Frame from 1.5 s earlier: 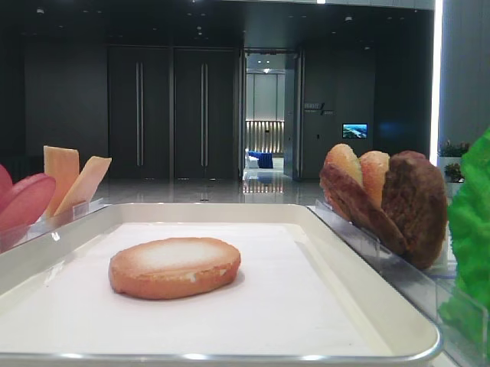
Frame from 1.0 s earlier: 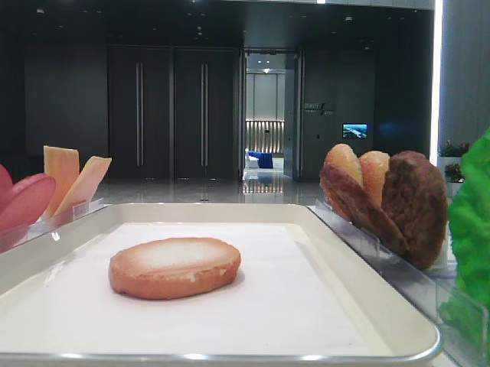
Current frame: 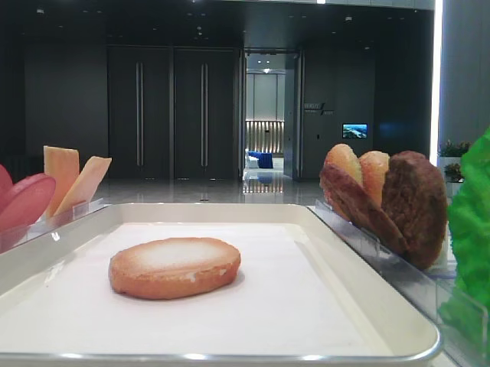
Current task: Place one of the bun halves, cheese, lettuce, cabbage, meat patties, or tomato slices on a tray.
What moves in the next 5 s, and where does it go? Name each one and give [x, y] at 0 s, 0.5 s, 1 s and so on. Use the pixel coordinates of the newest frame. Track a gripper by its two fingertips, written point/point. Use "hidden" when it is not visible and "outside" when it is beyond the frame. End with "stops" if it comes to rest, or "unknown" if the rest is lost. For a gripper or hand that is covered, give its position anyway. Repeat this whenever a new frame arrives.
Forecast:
green lettuce leaf: [476, 216] [476, 216] [476, 216] [476, 216] [476, 216] [476, 217] [414, 158] [343, 90] [272, 22] [189, 46] [143, 119]
robot's right gripper: outside outside outside outside outside outside outside outside outside outside [153, 75]/[156, 78]

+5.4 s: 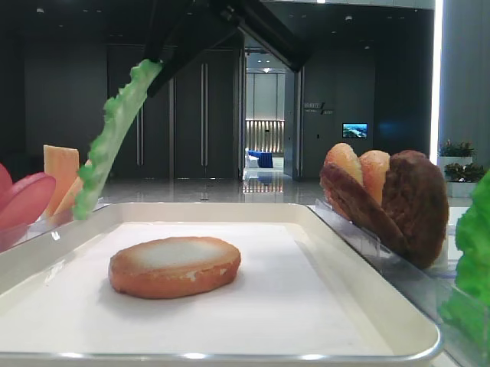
green lettuce leaf: [114, 138] [119, 174] [136, 191] [157, 203] [170, 217] [181, 233] [193, 248] stops
robot's right gripper: [126, 87]/[129, 89] [124, 123]/[127, 125] [143, 136]/[146, 138] [148, 142]/[159, 147] [154, 149]/[202, 168] [166, 157]/[231, 176] [209, 45]/[275, 67] [366, 61]/[422, 66] outside outside outside

